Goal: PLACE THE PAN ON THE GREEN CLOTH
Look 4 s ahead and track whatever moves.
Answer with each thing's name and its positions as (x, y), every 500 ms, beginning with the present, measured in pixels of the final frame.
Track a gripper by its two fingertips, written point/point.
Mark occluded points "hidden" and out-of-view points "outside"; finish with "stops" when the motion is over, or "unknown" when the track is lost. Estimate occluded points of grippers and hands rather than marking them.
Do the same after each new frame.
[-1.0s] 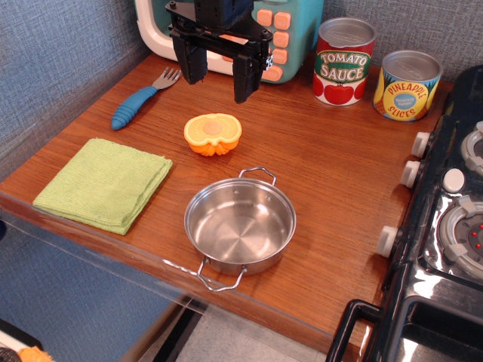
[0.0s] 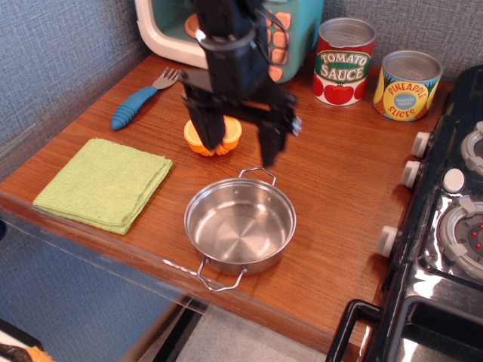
silver metal pan: (240, 228) (240, 228) (240, 228) (248, 229) (239, 223) (174, 170) (90, 151) (74, 167) (82, 171)
black robot gripper: (212, 149)/(269, 165) (243, 210)/(302, 233) (268, 255)/(325, 285) (279, 257)/(305, 272) (272, 247)/(287, 259) (212, 189)/(228, 199) (129, 163)/(145, 172) (110, 177)/(126, 187) (117, 183)/(131, 194)

